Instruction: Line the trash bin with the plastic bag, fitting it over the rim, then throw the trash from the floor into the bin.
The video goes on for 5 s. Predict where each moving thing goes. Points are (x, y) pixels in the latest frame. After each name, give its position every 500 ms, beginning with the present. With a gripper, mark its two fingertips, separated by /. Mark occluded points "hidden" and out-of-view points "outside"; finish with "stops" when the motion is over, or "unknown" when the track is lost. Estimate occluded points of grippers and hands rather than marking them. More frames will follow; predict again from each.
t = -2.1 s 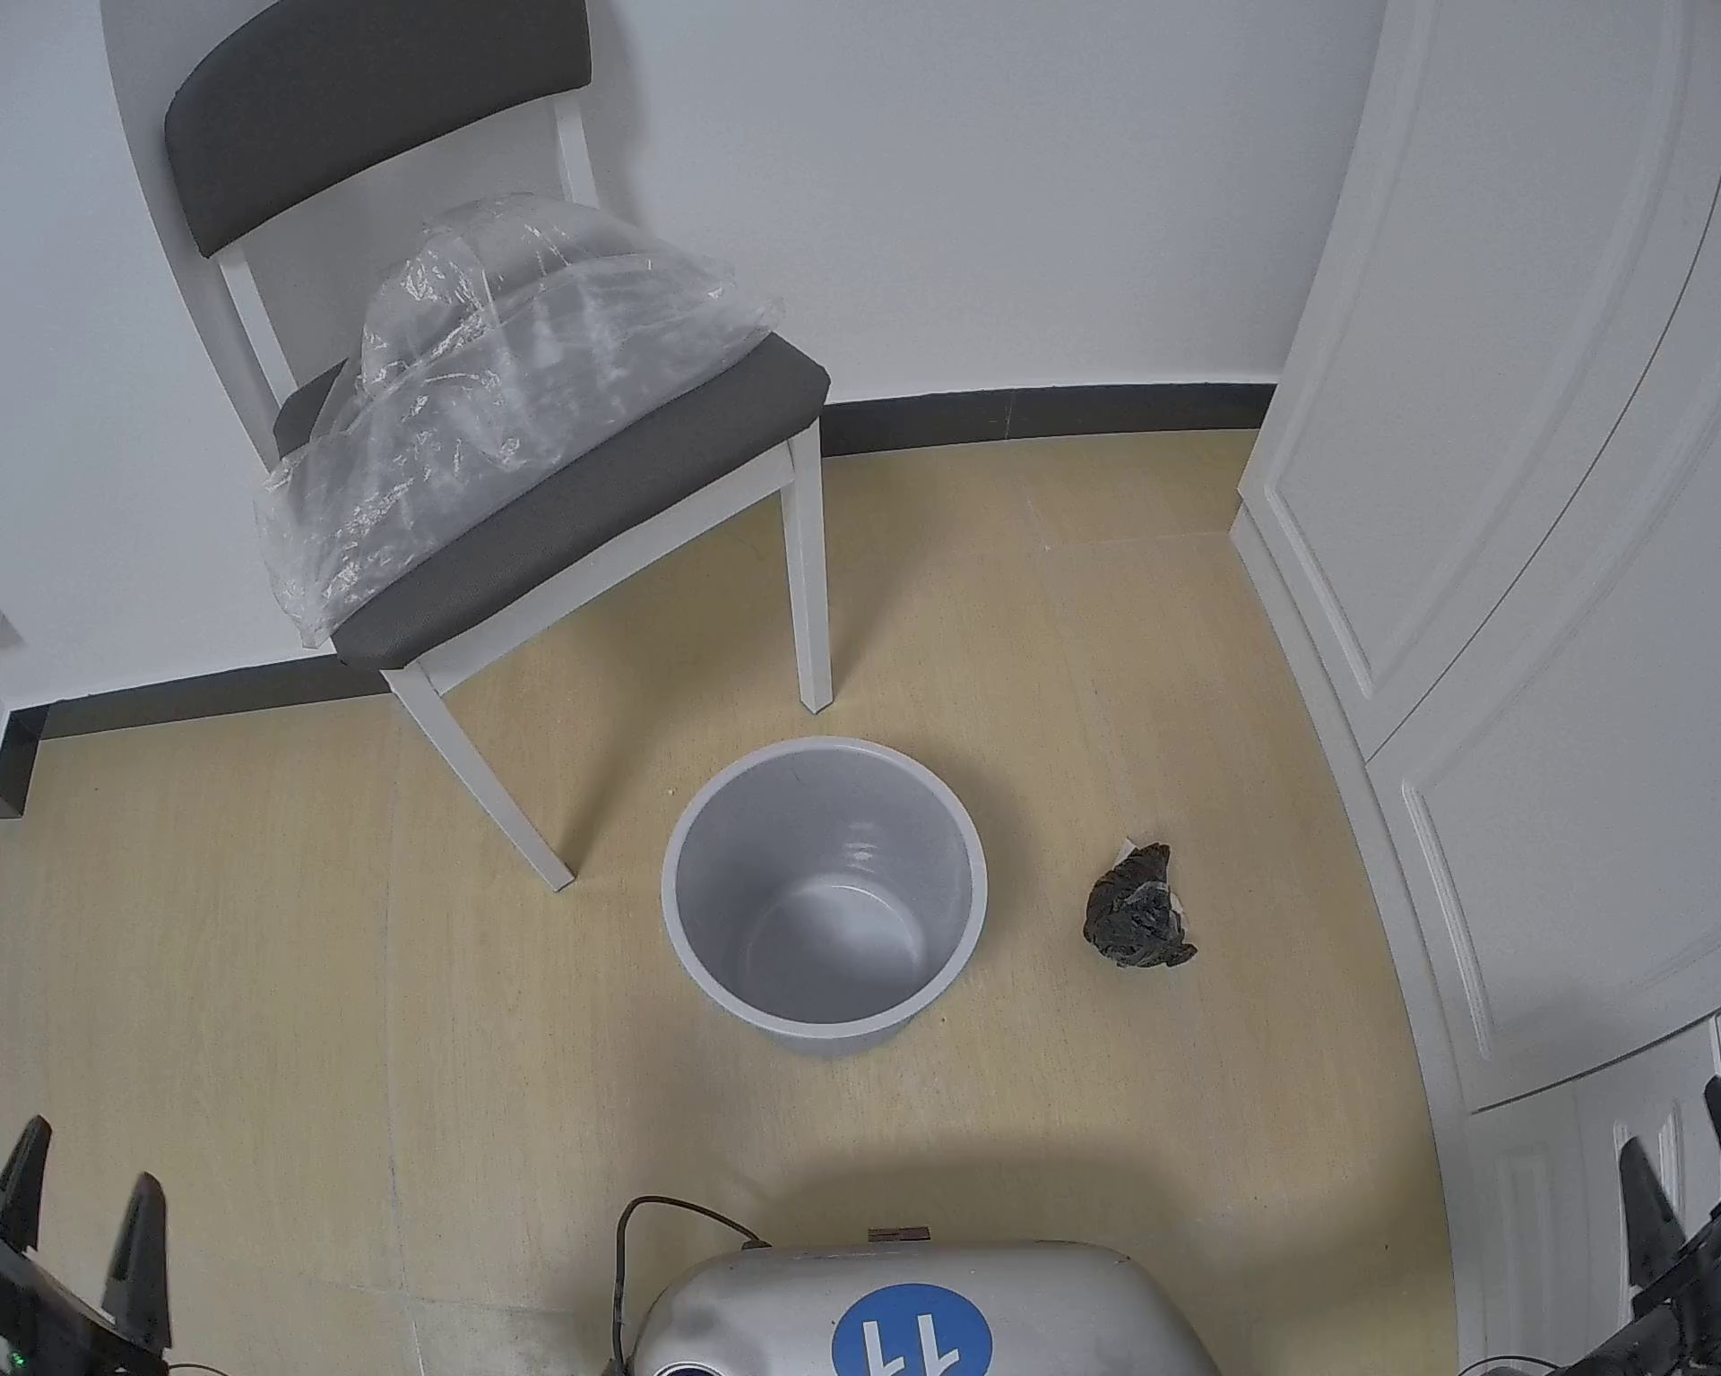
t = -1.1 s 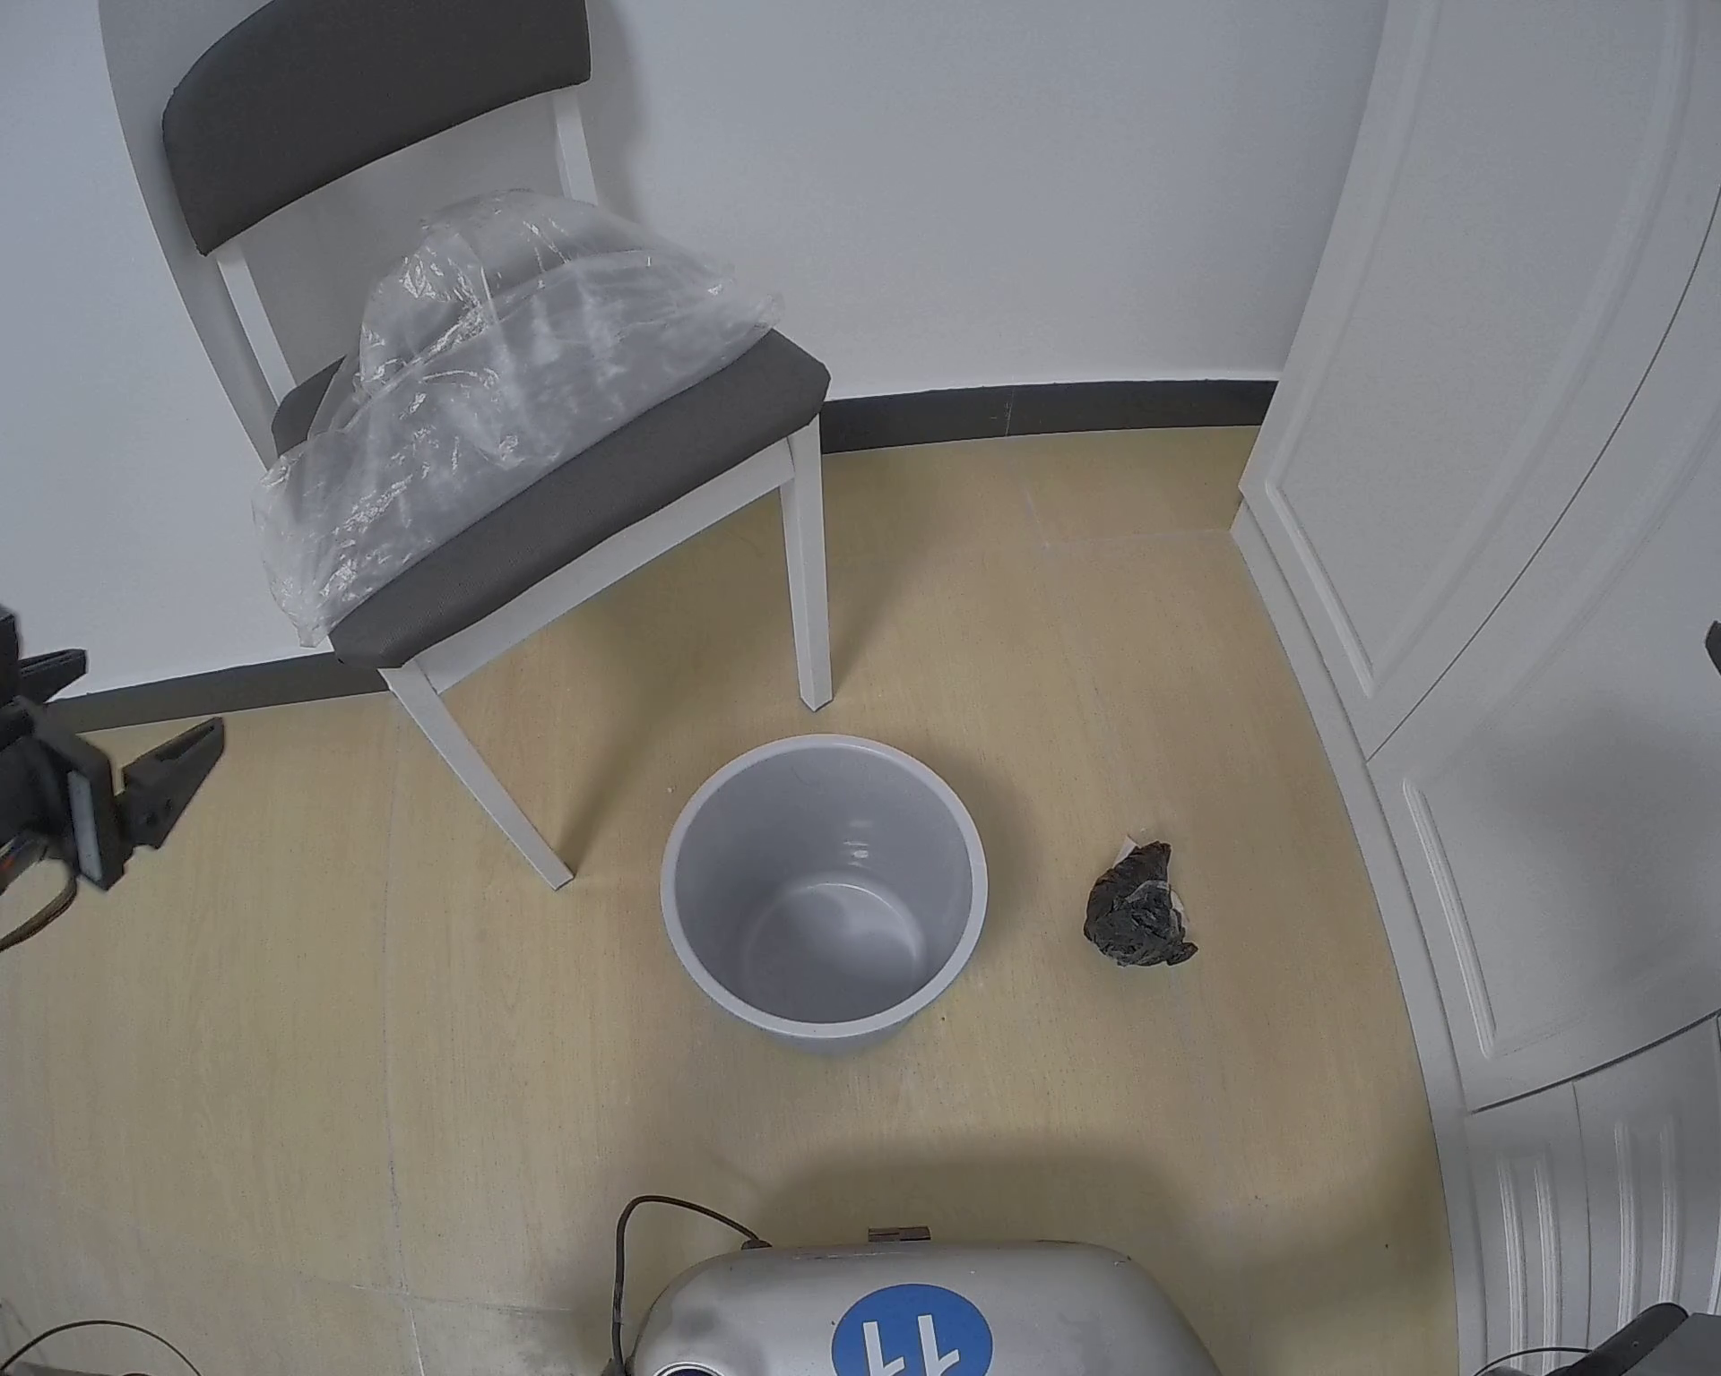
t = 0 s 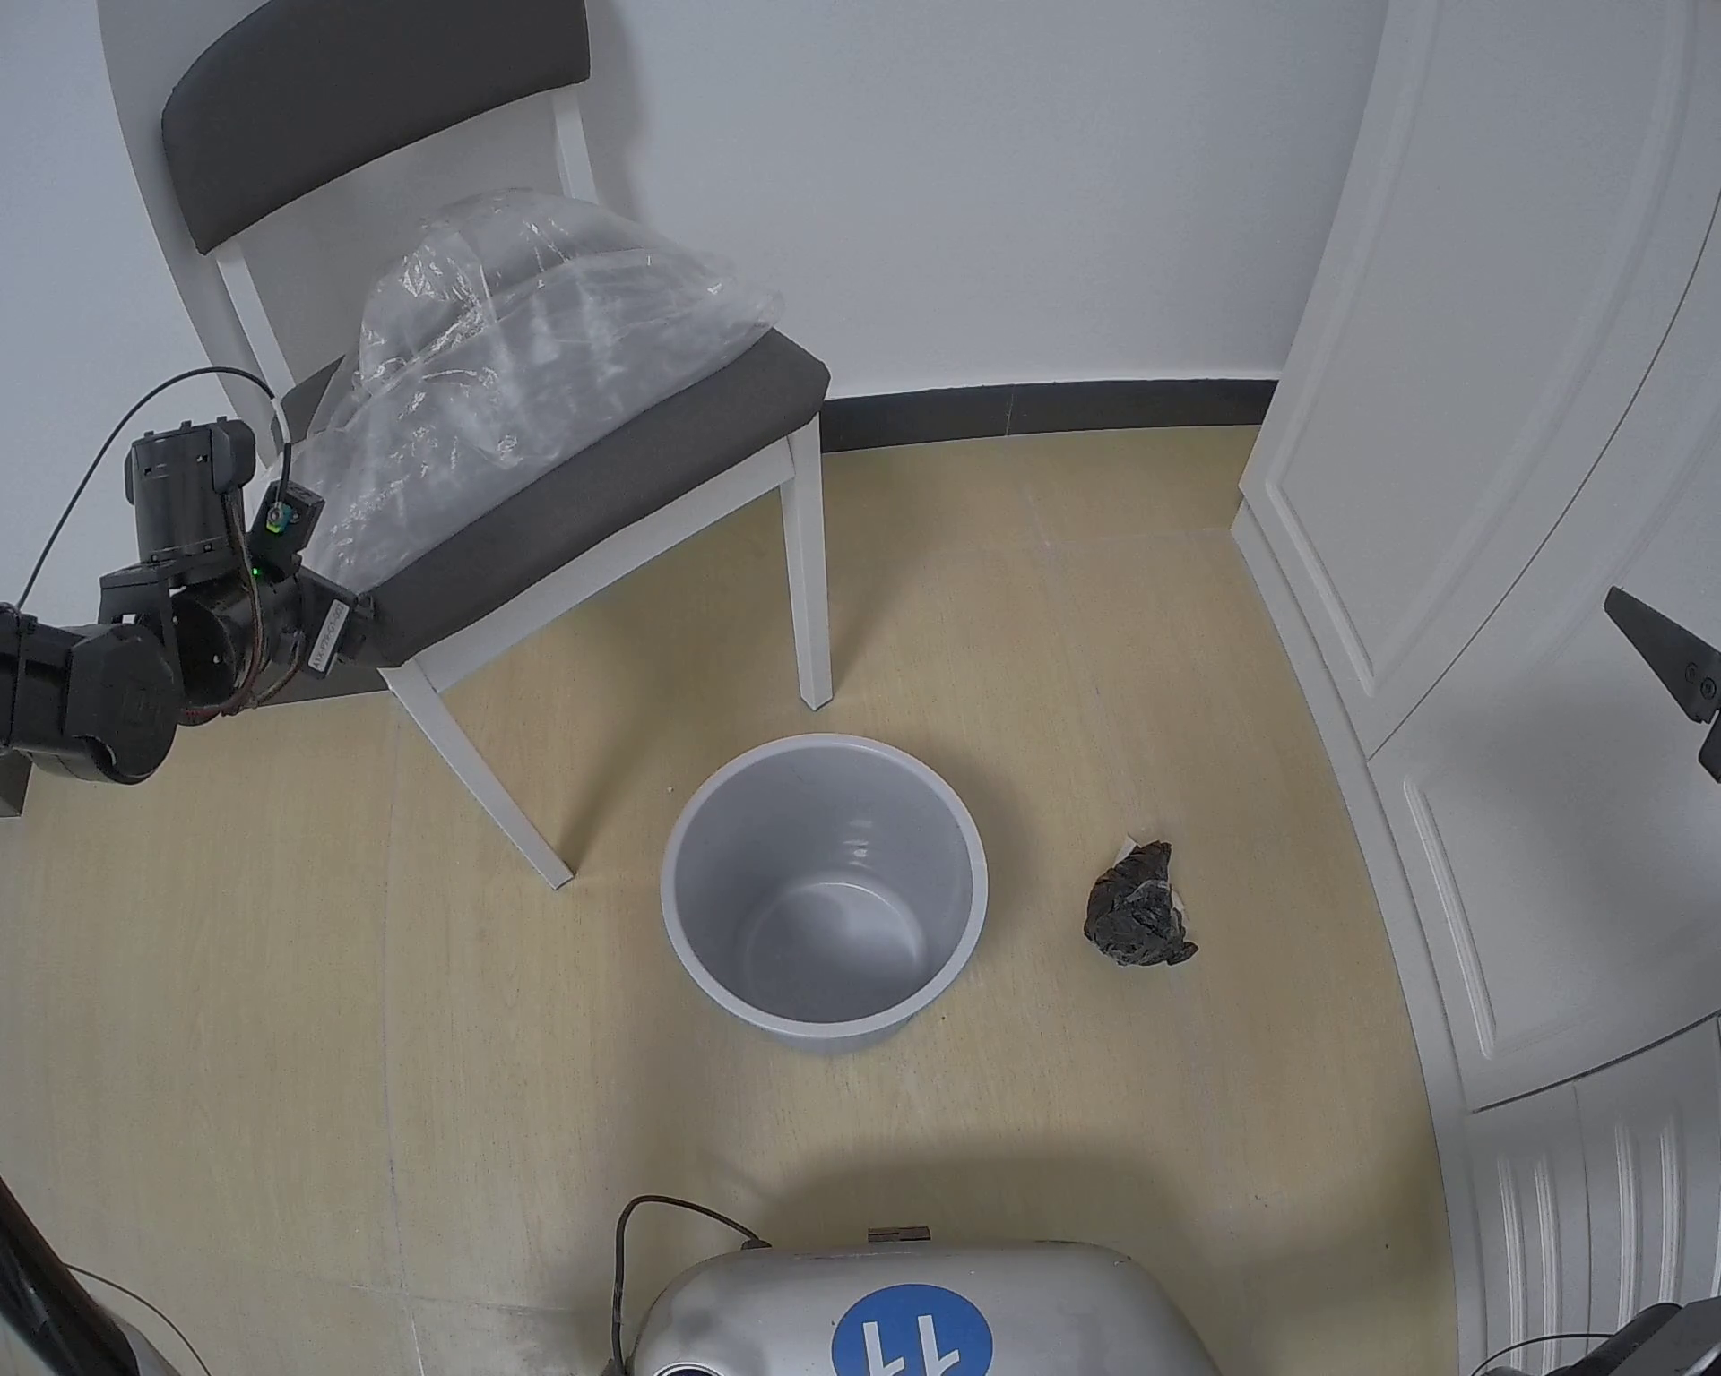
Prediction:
clear plastic bag: (498, 387) (511, 349) (492, 371) (498, 370) (503, 369) (507, 363) (506, 362) (501, 365) (502, 365) (510, 344) (514, 326)
robot's left gripper: (245, 548)/(358, 609) (221, 484)/(335, 539) (189, 482)/(304, 531) (241, 554)/(359, 615) (265, 540)/(384, 595) (266, 524)/(383, 574) (226, 484)/(342, 525) (204, 453)/(320, 493) (232, 544)/(347, 586) (227, 503)/(340, 540) (188, 450)/(301, 483)

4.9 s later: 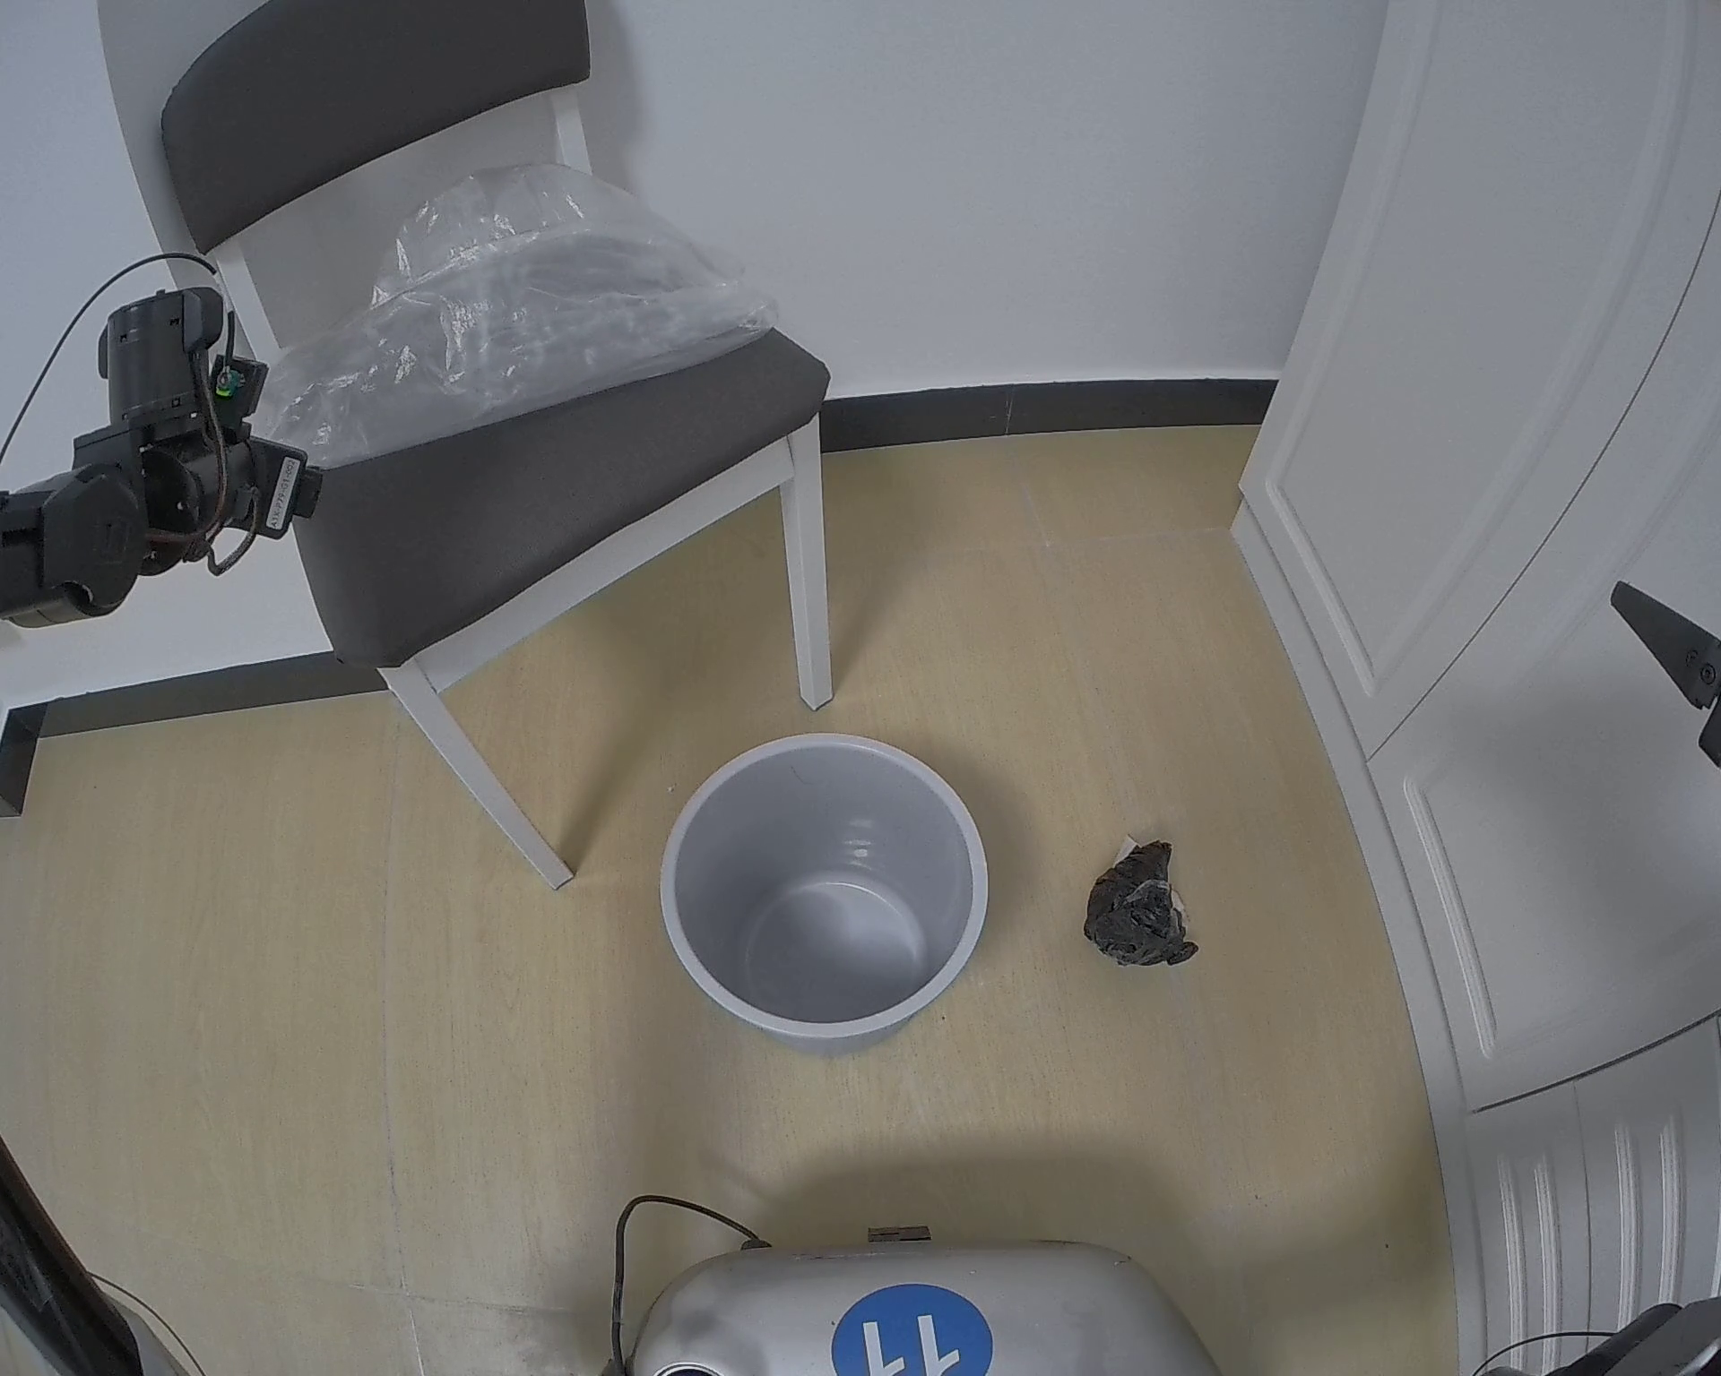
clear plastic bag: (516, 323) (503, 341) (516, 339) (534, 325) (535, 324) (526, 332) (530, 338) (584, 332) (660, 343) (792, 391) (870, 396)
robot's left gripper: (194, 452)/(307, 485) (165, 437)/(276, 462) (243, 506)/(361, 538) (305, 471)/(424, 491) (334, 462)/(427, 474) (359, 455)/(365, 455) (388, 399)/(395, 399) (522, 244)/(531, 243) (644, 96)/(656, 94) (743, 26)/(756, 24) outside
robot's right gripper: (1619, 598)/(1682, 646) (1619, 597)/(1683, 645) (1618, 598)/(1682, 646) (1615, 600)/(1679, 647) (1610, 604)/(1675, 652) (1608, 607)/(1673, 654) (1537, 528)/(1607, 597) (1292, 611)/(1379, 669) (1192, 723)/(1293, 758) (1209, 700)/(1307, 741) (1205, 702)/(1301, 745)

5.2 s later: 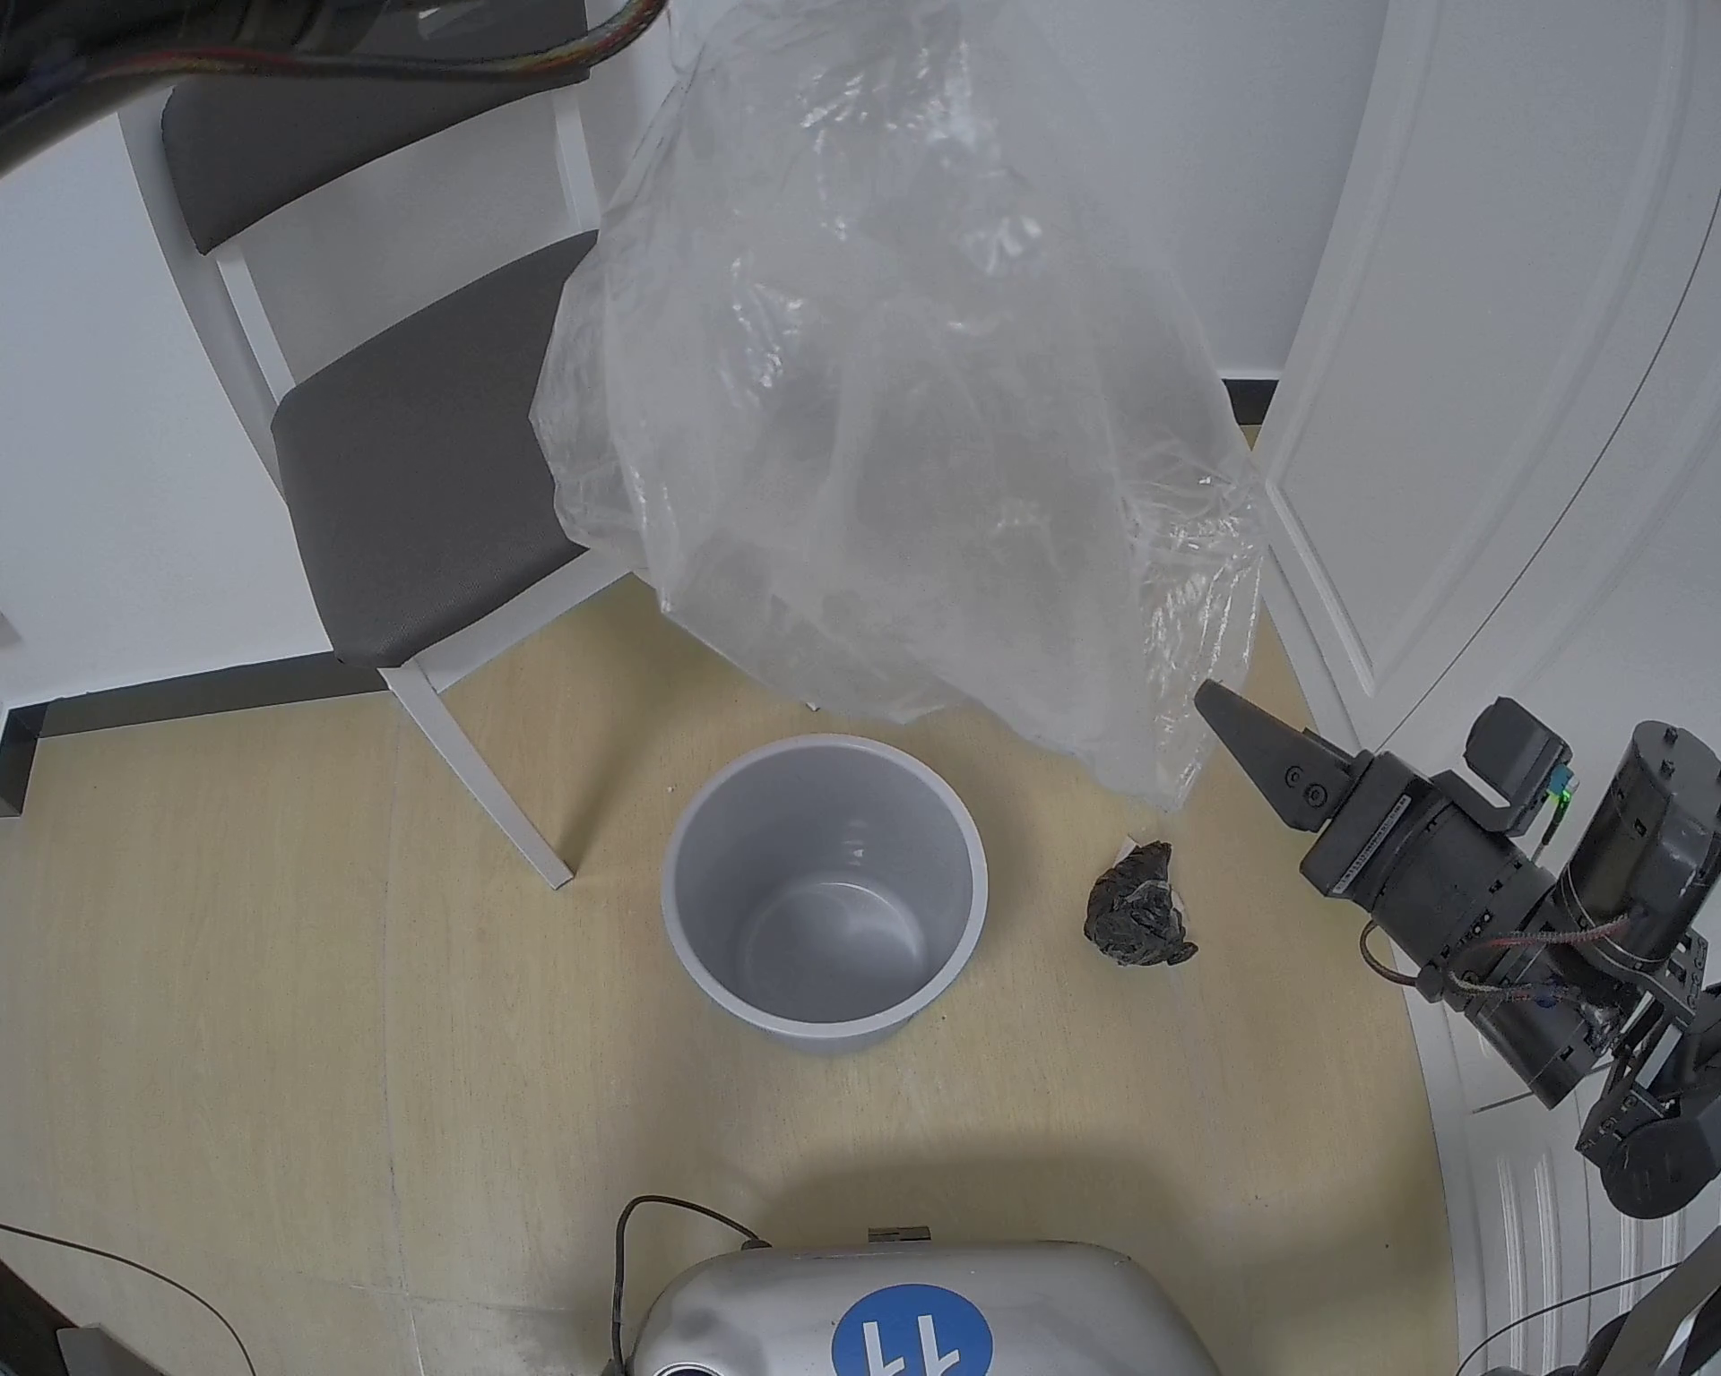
clear plastic bag: (901, 398) (901, 403) (920, 421) (939, 439) (910, 587) (872, 783) (821, 861) (825, 849) (846, 874) (845, 877) (840, 853)
robot's left gripper: outside outside outside outside (667, 260)/(680, 260) (526, 701)/(535, 705) (535, 745)/(545, 749) (570, 719)/(579, 720) (625, 738)/(634, 739) (639, 762)/(647, 763) (640, 745)/(647, 745)
robot's right gripper: (1206, 700)/(1301, 744) (1200, 699)/(1286, 754) (1196, 685)/(1272, 747) (1242, 711)/(1245, 714) (1244, 715)/(1248, 718) (1213, 766)/(1218, 768) (1102, 857)/(1109, 857) (1106, 863)/(1113, 862) (1118, 934)/(1124, 933) (1099, 929)/(1105, 928) (1049, 798)/(1055, 797)

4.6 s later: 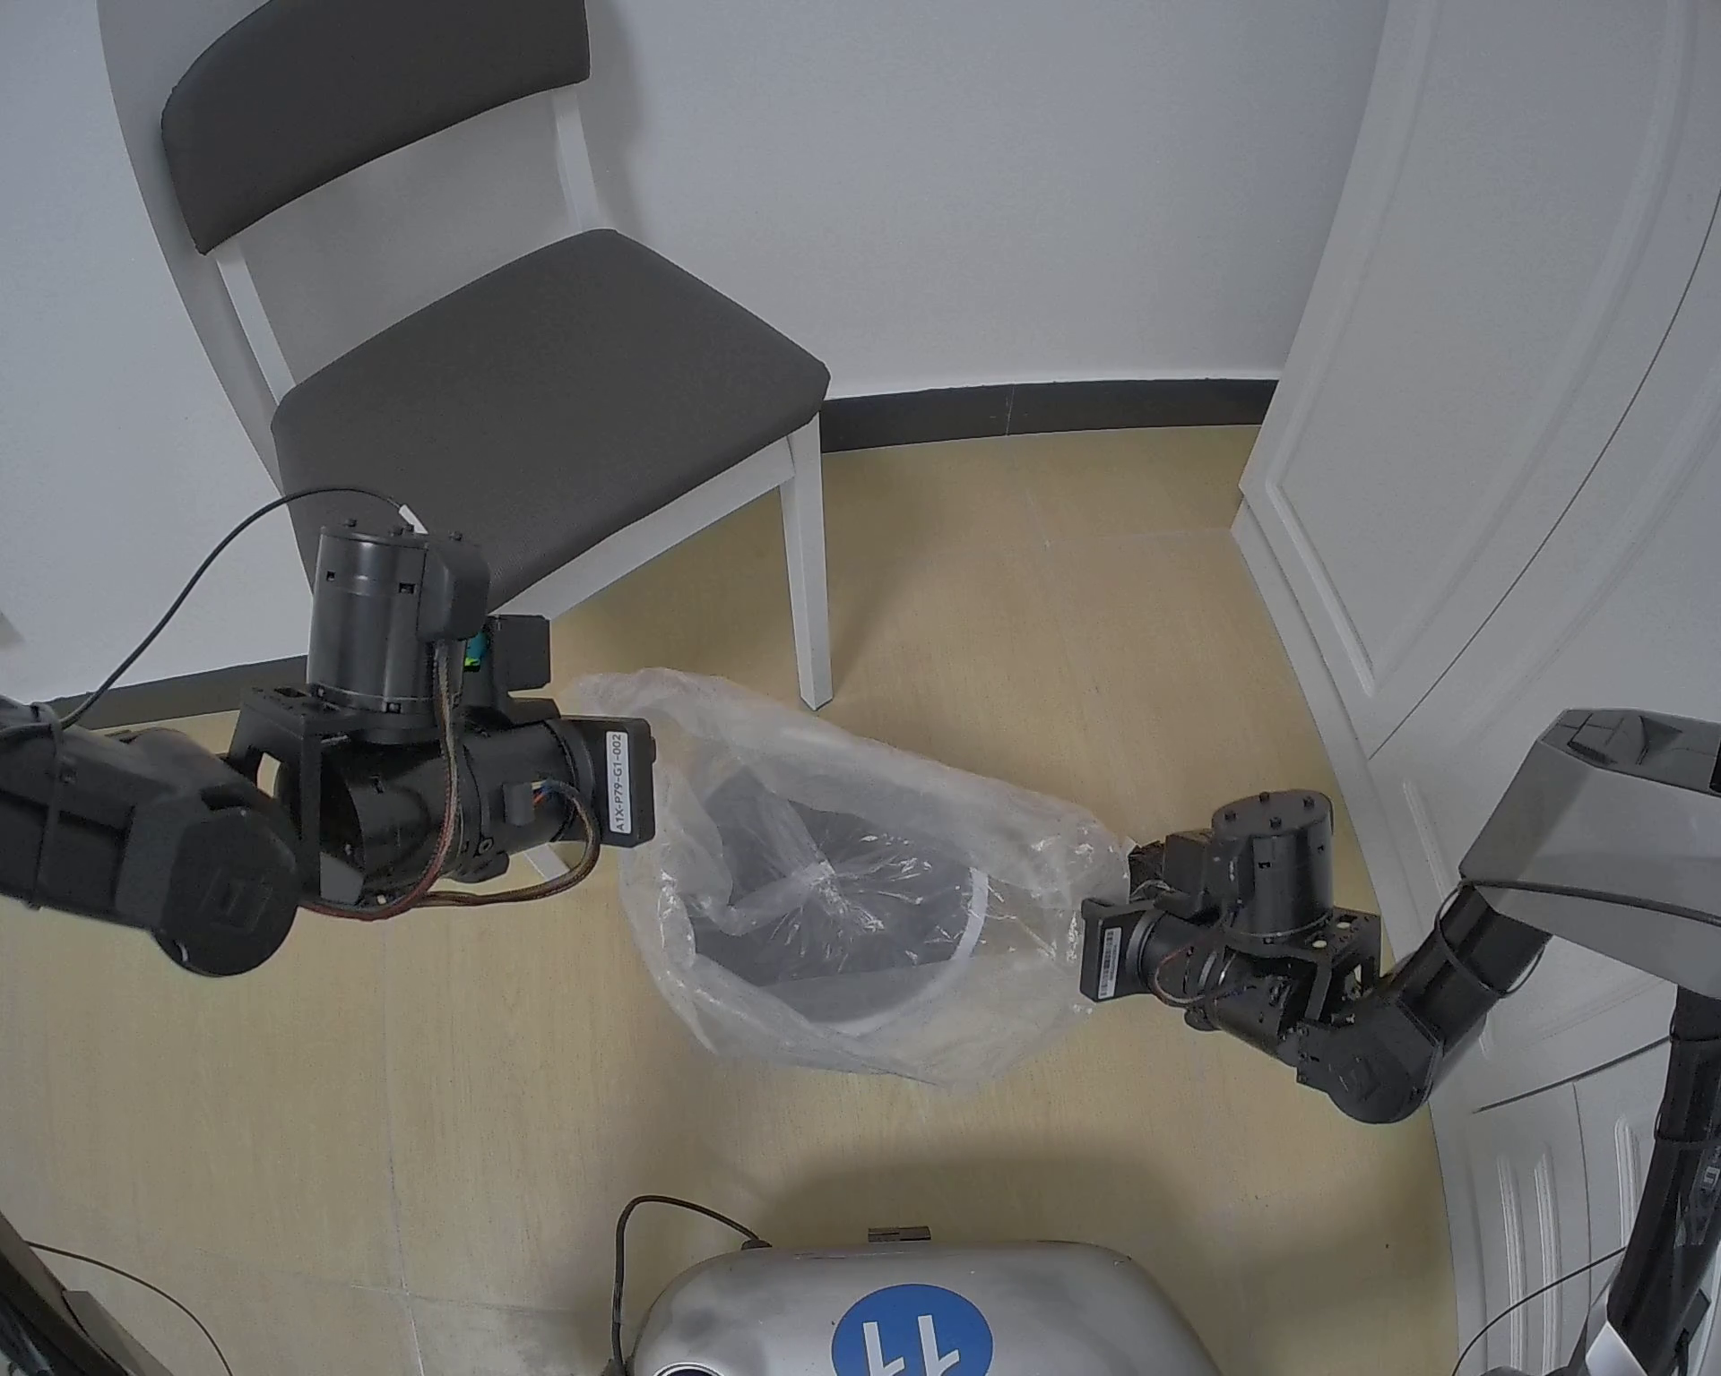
clear plastic bag: (844, 876) (838, 848) (834, 833) (833, 871) (831, 911) (829, 951) (830, 959) (833, 946) stops
robot's left gripper: (641, 756)/(649, 756) (637, 743)/(644, 742) (642, 765)/(649, 765) (640, 820)/(647, 820) (622, 897)/(629, 897) (608, 958)/(615, 958) (583, 966)/(591, 967) (606, 976)/(613, 977) (649, 907)/(656, 907) (616, 923)/(623, 923) (607, 933)/(614, 933)
robot's right gripper: (1089, 911)/(1095, 910) (1045, 765)/(1051, 765) (1035, 747)/(1041, 747) (1052, 832)/(1058, 832) (1081, 906)/(1088, 906) (1107, 964)/(1114, 963) (1131, 961)/(1137, 959) (1116, 981)/(1122, 979) (1084, 910)/(1091, 910) (1086, 924)/(1092, 924) (1074, 950)/(1111, 944)

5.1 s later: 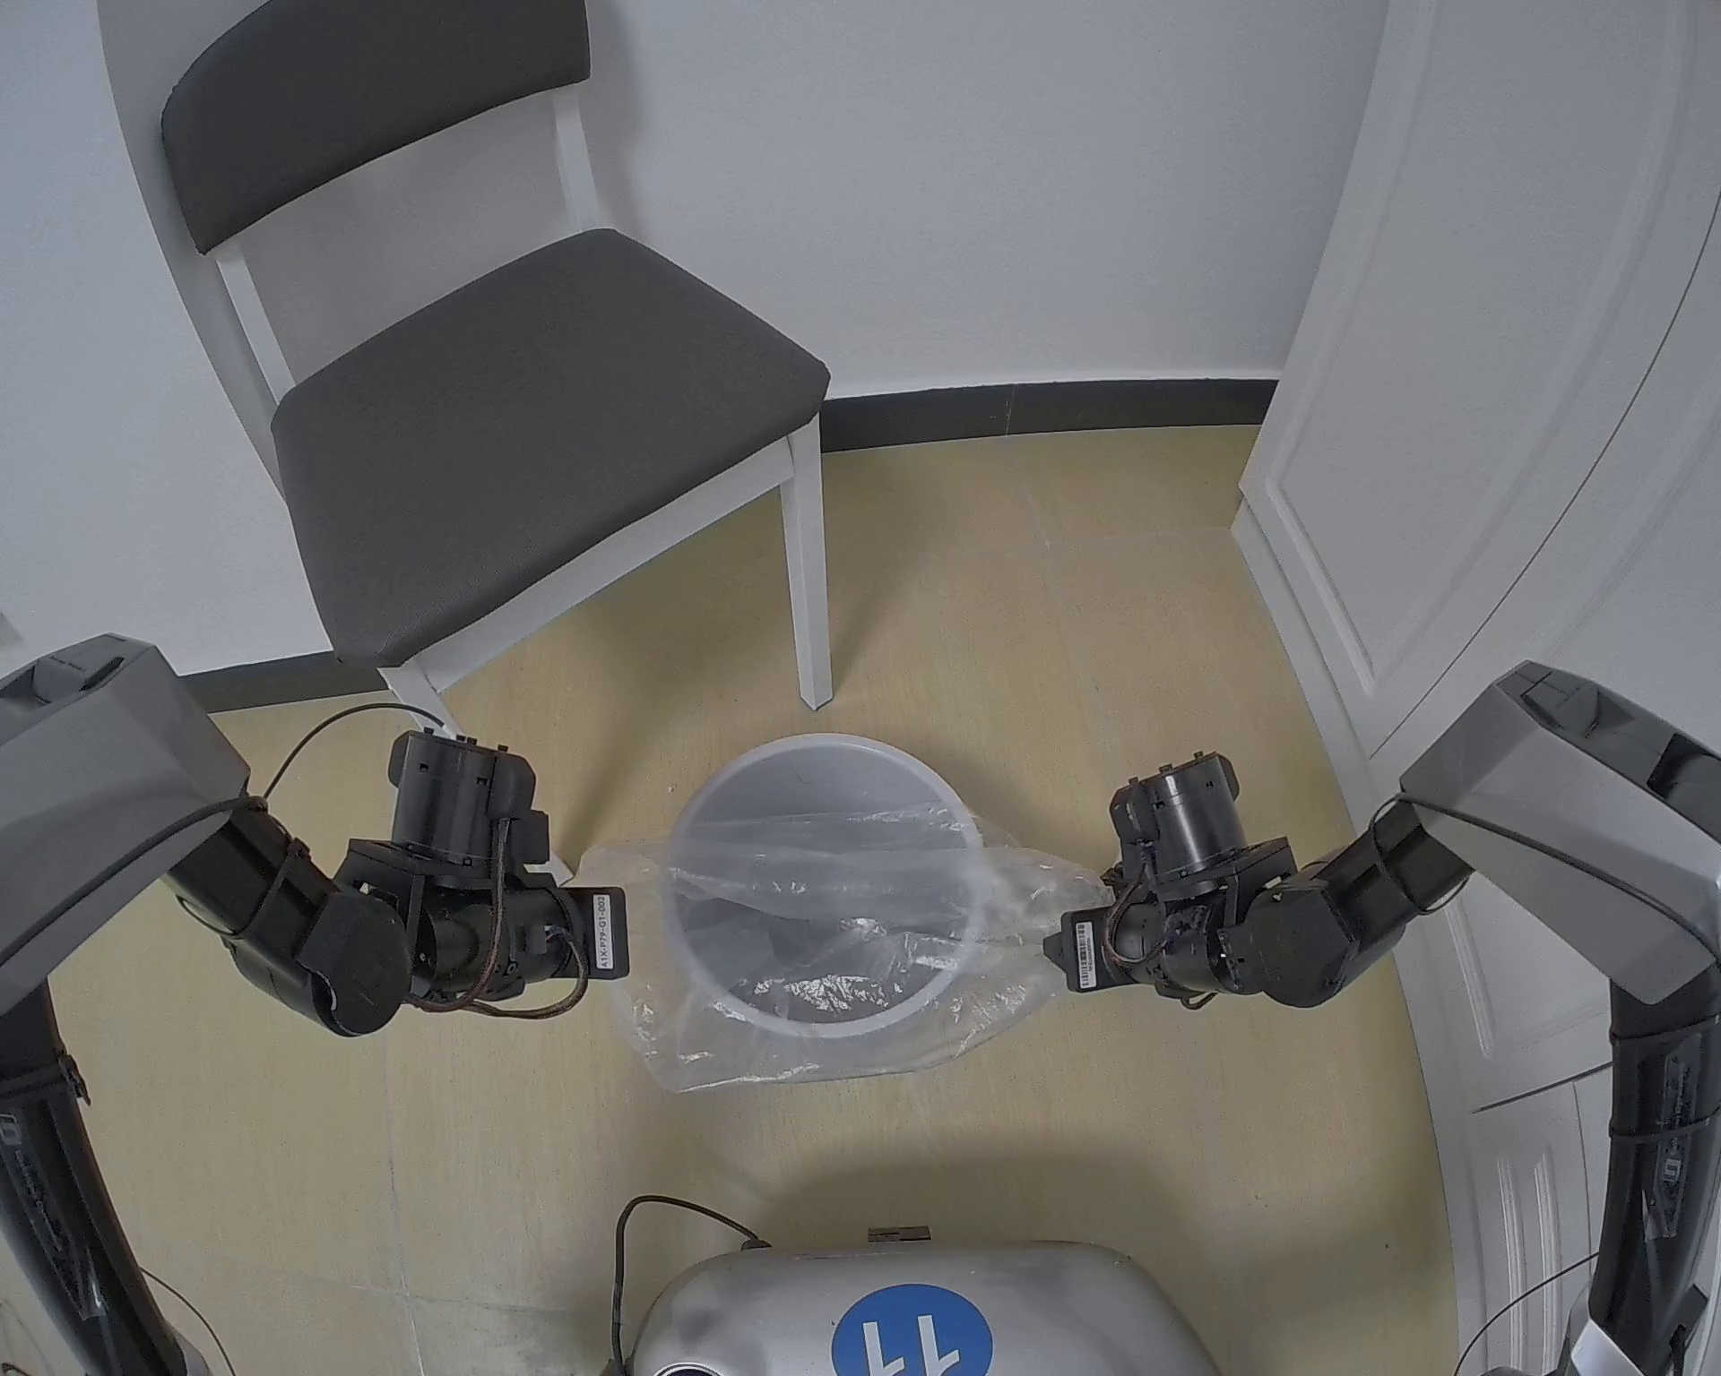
clear plastic bag: (831, 943) (831, 941) (826, 938) (826, 938) (824, 938) (822, 938) (820, 938) (820, 938) (820, 938) (830, 919) (833, 891)
robot's left gripper: (608, 929)/(615, 929) (617, 916)/(624, 916) (633, 927)/(640, 927) (596, 935)/(676, 937) (487, 920)/(613, 937) (314, 886)/(438, 905) (97, 869)/(176, 857) (73, 889)/(135, 882) (76, 896)/(138, 892) (87, 905)/(152, 901) (98, 913)/(167, 909)
robot's right gripper: (1056, 949)/(1140, 935) (1060, 938)/(1184, 885) (910, 956)/(1046, 862) (886, 1001)/(1021, 898) (891, 992)/(1024, 890) (840, 952)/(965, 849) (811, 962)/(922, 859) (809, 973)/(918, 871) (783, 931)/(881, 831) (823, 832)/(833, 822) (826, 716)/(832, 712)

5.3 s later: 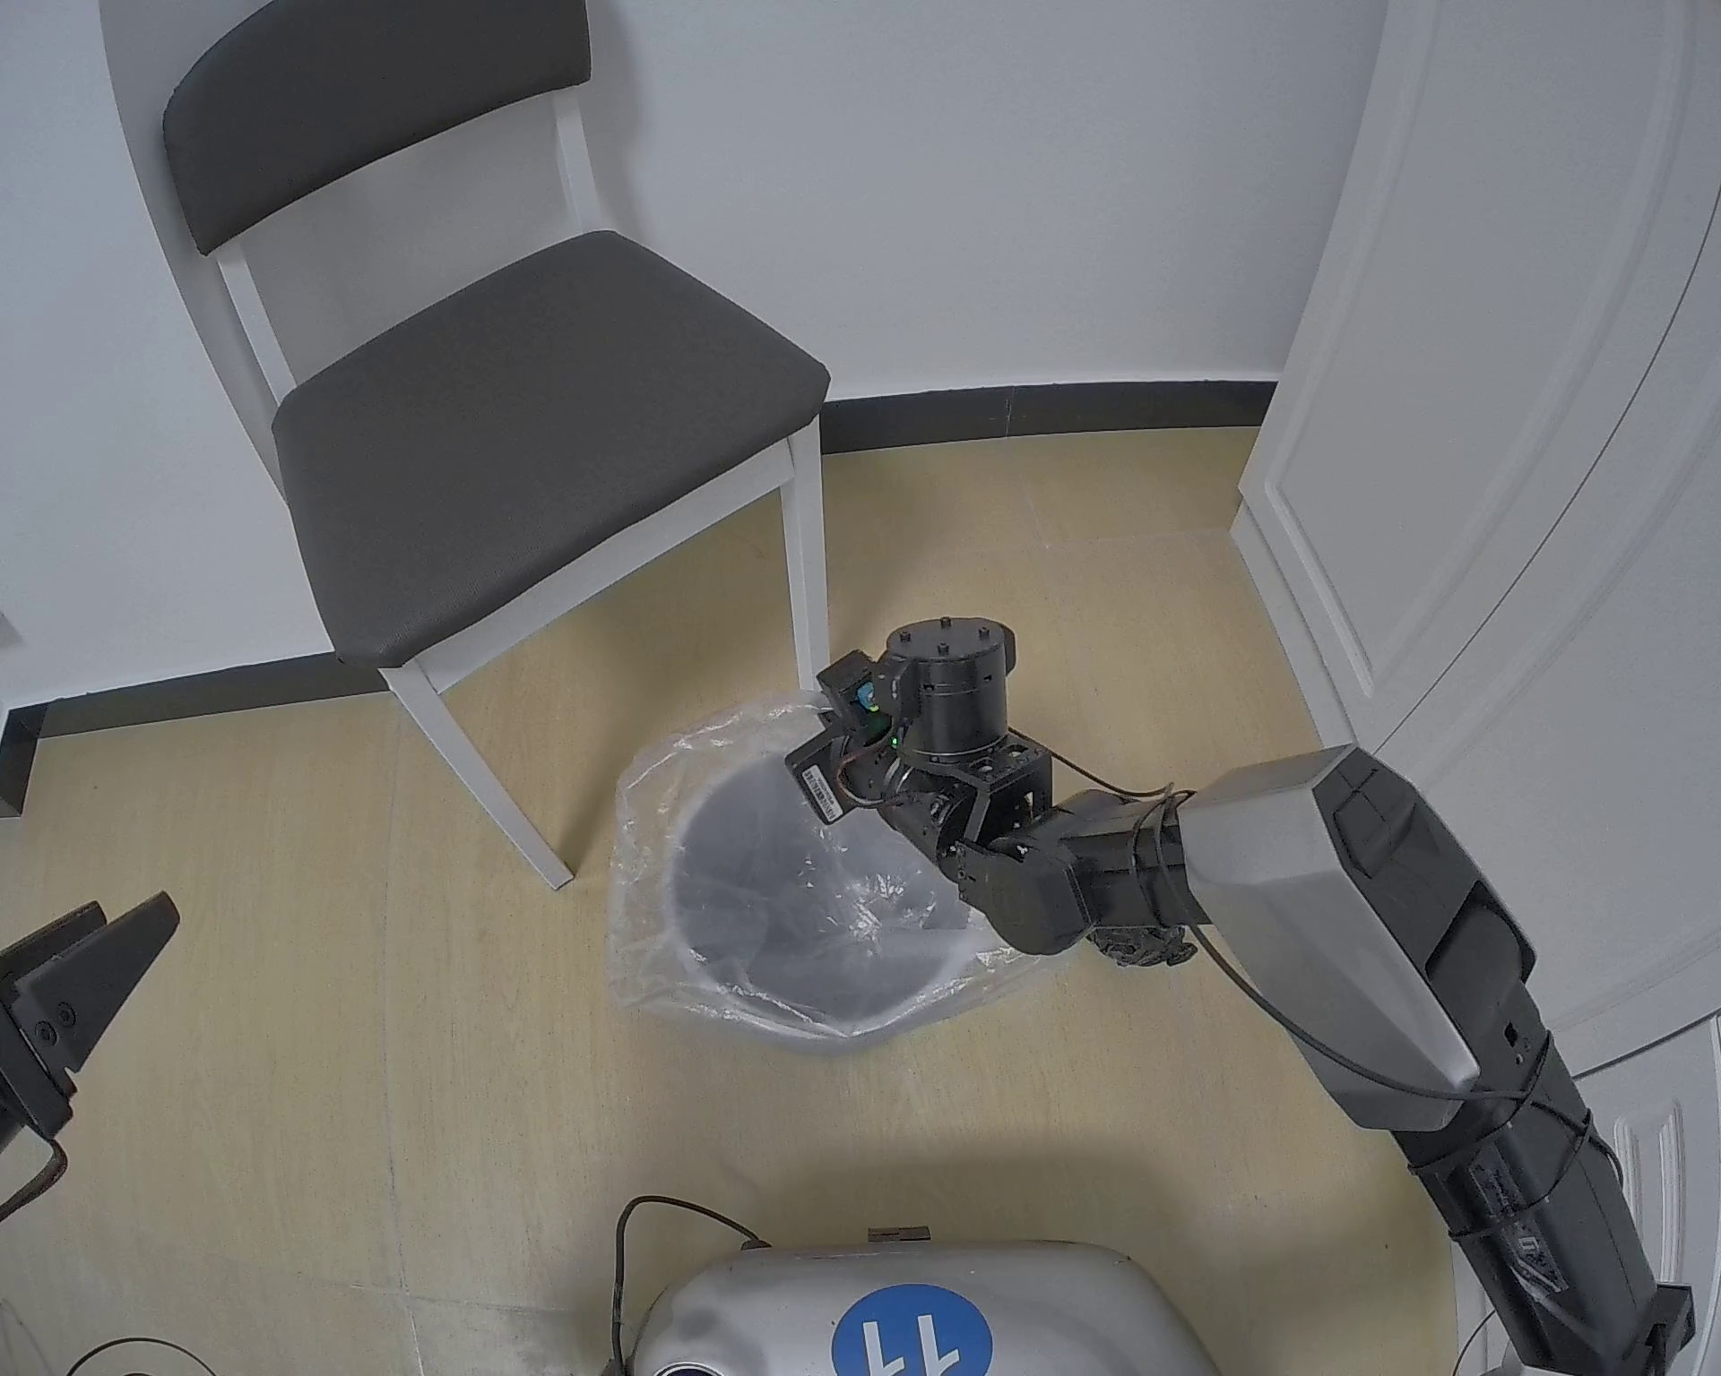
robot's left gripper: (99, 913)/(169, 909) (99, 912)/(168, 908) (102, 918)/(173, 915) (105, 921)/(176, 919) (97, 885)/(163, 886) (132, 915)/(200, 935) (277, 849)/(399, 876) (510, 793)/(648, 830) (575, 784)/(697, 811) (559, 771)/(675, 789) (560, 758)/(673, 767)
robot's right gripper: (825, 707)/(831, 703) (853, 663)/(859, 659) (893, 677)/(898, 674) (884, 706)/(892, 700) (833, 699)/(943, 631) (859, 704)/(981, 651) (910, 734)/(1035, 696) (909, 778)/(1037, 742) (878, 777)/(1005, 745) (895, 751)/(1017, 728) (917, 728)/(1035, 712)

